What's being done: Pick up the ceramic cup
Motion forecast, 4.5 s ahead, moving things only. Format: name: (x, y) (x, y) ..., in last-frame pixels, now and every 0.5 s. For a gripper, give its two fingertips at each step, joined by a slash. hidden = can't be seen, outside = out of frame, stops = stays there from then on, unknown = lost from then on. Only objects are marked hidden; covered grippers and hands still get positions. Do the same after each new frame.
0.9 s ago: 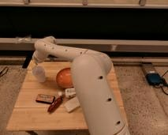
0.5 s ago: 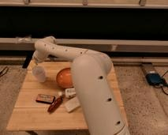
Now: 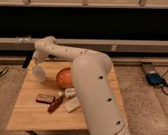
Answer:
white cup: (39, 74) (39, 74) (39, 74) (39, 74) (39, 74) (39, 74) (39, 74) (40, 72) (39, 67) (39, 63)
robot's right gripper: (29, 70)/(41, 60) (29, 70)/(41, 60) (29, 70)/(41, 60) (35, 68)/(47, 58) (40, 71)/(52, 61) (41, 72)/(52, 63) (41, 71)/(48, 65) (43, 68)/(44, 68) (42, 63)/(43, 62) (43, 59)/(44, 58)

